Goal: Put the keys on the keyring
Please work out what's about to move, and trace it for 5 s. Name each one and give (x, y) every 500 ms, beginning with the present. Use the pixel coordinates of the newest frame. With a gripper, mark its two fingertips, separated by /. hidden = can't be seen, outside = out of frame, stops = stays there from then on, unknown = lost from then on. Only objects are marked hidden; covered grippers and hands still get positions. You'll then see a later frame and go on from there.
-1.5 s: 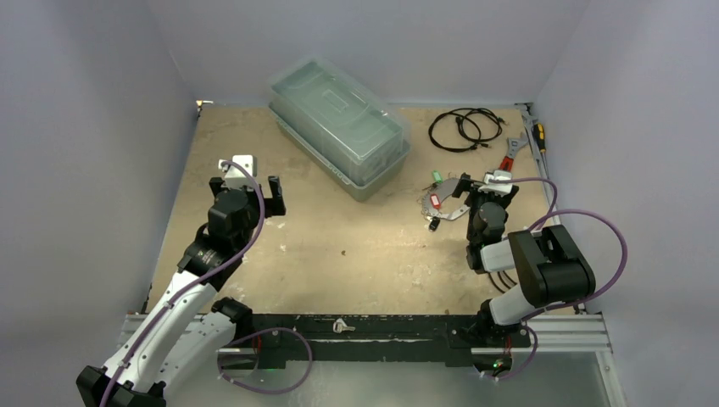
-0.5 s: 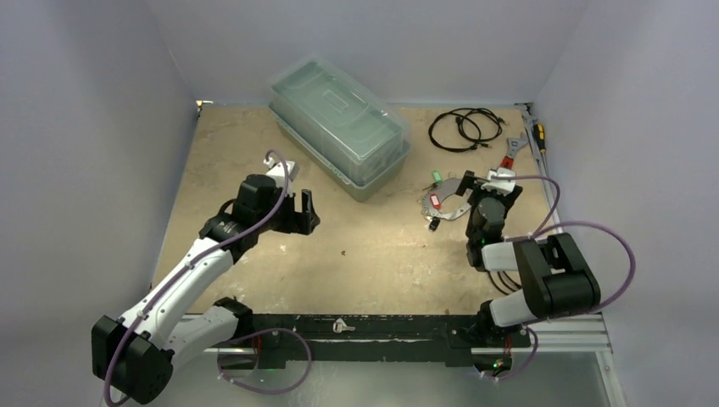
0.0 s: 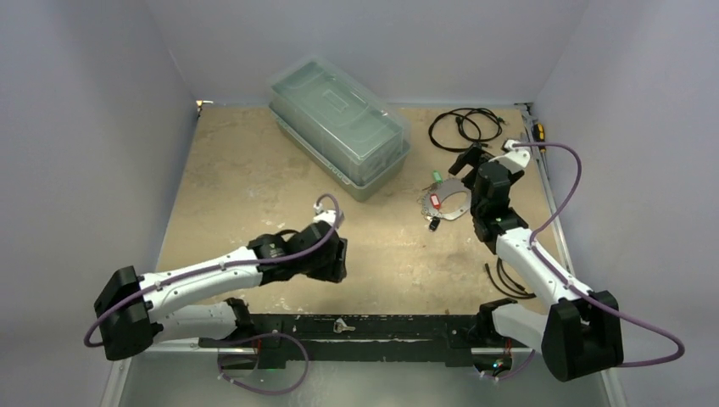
silver key with black tag: (343, 326) hidden hidden hidden (340, 308) hidden (336, 261) stops
robot's left gripper: (327, 269)/(344, 274) (336, 309)/(345, 313) (335, 312)/(343, 316) (338, 316)/(341, 317) (339, 299)/(340, 299) (327, 252)/(334, 254) (314, 229)/(342, 239) (300, 219)/(321, 230) (307, 221)/(322, 230) stops
robot's right gripper: (461, 155)/(490, 171) (456, 166)/(484, 181) (454, 167)/(482, 181) (453, 168)/(481, 182) (453, 167)/(481, 181) (450, 173)/(479, 187) (435, 183)/(462, 194) (433, 173)/(456, 181) (436, 166)/(456, 169) (439, 170)/(454, 168) (442, 171)/(454, 169)

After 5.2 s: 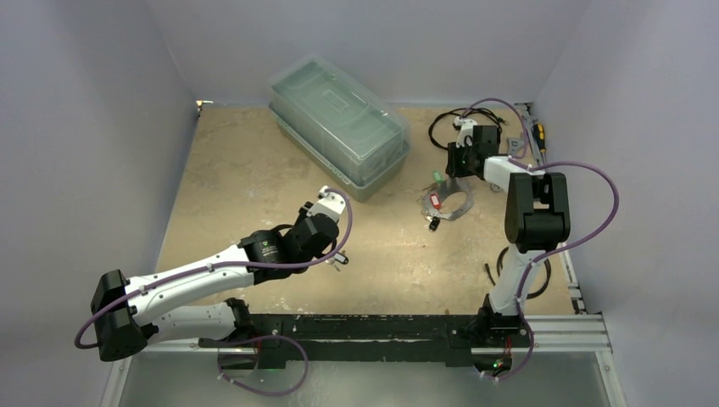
large metal keyring with tagged keys: (447, 200) (446, 201) (448, 194) (450, 187) (437, 183) (412, 186) (398, 207) (388, 231) (374, 240) (365, 248) (364, 248)
robot's left gripper: (308, 222)/(317, 227) (308, 222)/(317, 227) (308, 222)/(317, 227) (308, 222)/(316, 226) (308, 219)/(318, 225) (305, 209)/(327, 223) (334, 211)/(348, 237) (362, 219)/(368, 237) (360, 225)/(364, 238) (363, 230)/(366, 241) (365, 236)/(366, 239)
robot's right gripper: (447, 171)/(454, 169) (449, 173)/(453, 172) (452, 175)/(452, 175) (455, 164)/(455, 164) (439, 154)/(439, 154) (419, 161)/(419, 161) (398, 185)/(398, 185) (384, 213)/(384, 213) (377, 226)/(377, 226) (364, 235)/(364, 235) (362, 237)/(362, 237)

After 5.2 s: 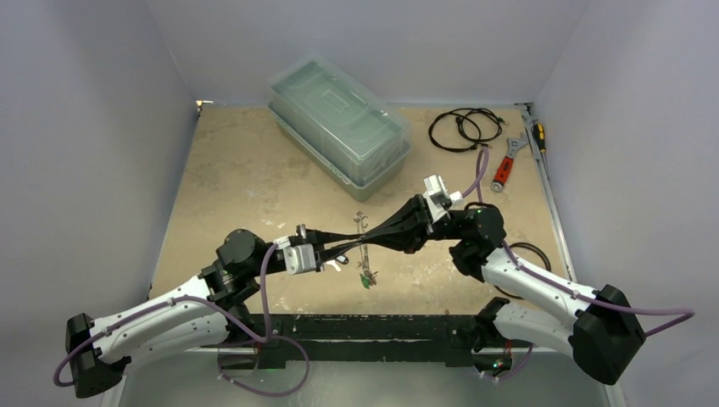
robot's left gripper: (366, 237)/(366, 239) (365, 237)/(365, 240) (364, 229)/(364, 232) (365, 237)/(365, 240) (357, 235)/(357, 237) (354, 238)/(354, 240) (354, 238)/(354, 240) (354, 238)/(354, 240) (353, 236)/(355, 241) (342, 213)/(350, 239) (346, 224)/(350, 240)
robot's right gripper: (362, 239)/(362, 238) (362, 245)/(360, 239) (364, 253)/(361, 227) (366, 229)/(369, 204) (365, 230)/(367, 213) (363, 240)/(365, 221) (358, 241)/(359, 228) (356, 239)/(356, 235) (356, 239)/(356, 239) (363, 241)/(363, 241) (368, 240)/(368, 240)

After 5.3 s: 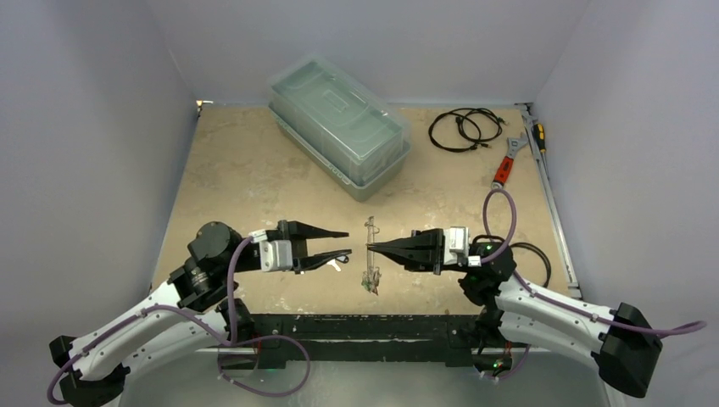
large metal keyring with tagged keys: (371, 255) (366, 260) (358, 262) (356, 264) (358, 256) (358, 250) (356, 249) (355, 251) stops
robot's left gripper: (350, 234)/(352, 248) (362, 243)/(362, 252) stops
robot's right gripper: (370, 246)/(370, 246) (365, 255)/(365, 255) (362, 250)/(362, 250) (359, 249)/(359, 249) (358, 248)/(358, 246) (360, 248)/(360, 244) (364, 238)/(366, 225) (362, 242)/(363, 230) (361, 244)/(361, 236) (360, 244)/(360, 238) (358, 244)/(358, 243)

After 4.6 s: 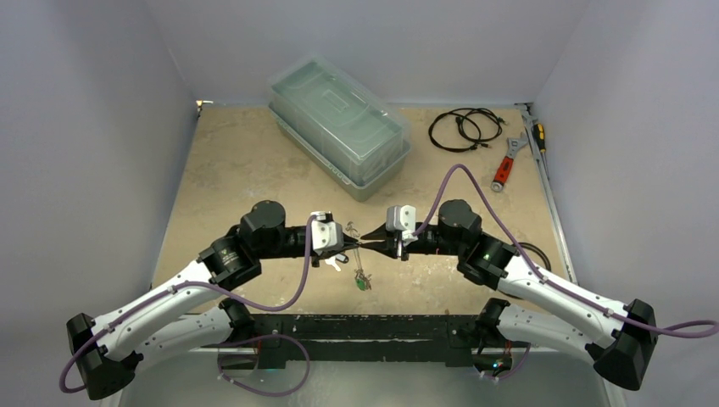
robot's left gripper: (359, 242)/(359, 244) (359, 243)/(359, 245) (351, 222)/(355, 252) (359, 234)/(360, 247) (361, 237)/(361, 248) (361, 239)/(361, 250) (363, 244)/(363, 254) (363, 245)/(363, 252) stops

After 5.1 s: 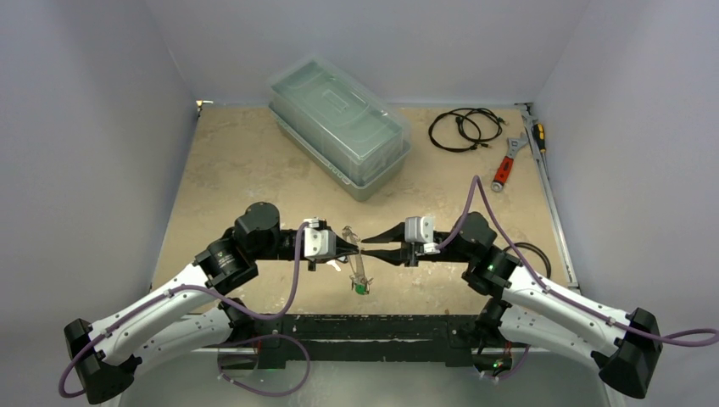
large metal keyring with tagged keys: (356, 260) (358, 257) (361, 258) (364, 259) (361, 255) (362, 254) (361, 254) (361, 253) (355, 243) (346, 228) (322, 211)
robot's left gripper: (359, 249)/(359, 251) (358, 248)/(358, 250) (358, 243)/(358, 250) (357, 237)/(357, 247) (359, 238)/(359, 247) (361, 240)/(361, 247) (361, 241)/(361, 246) (360, 243)/(360, 245) (355, 235)/(355, 237) (345, 215)/(346, 217) (318, 192)/(319, 194)
robot's right gripper: (361, 251)/(361, 242) (359, 249)/(360, 244) (360, 246)/(360, 246) (366, 245)/(366, 245) (364, 245)/(364, 245) (363, 244)/(363, 244) (362, 244)/(362, 244) (360, 244)/(360, 244) (363, 257)/(364, 234) (373, 238)/(381, 214) (362, 242)/(369, 220)

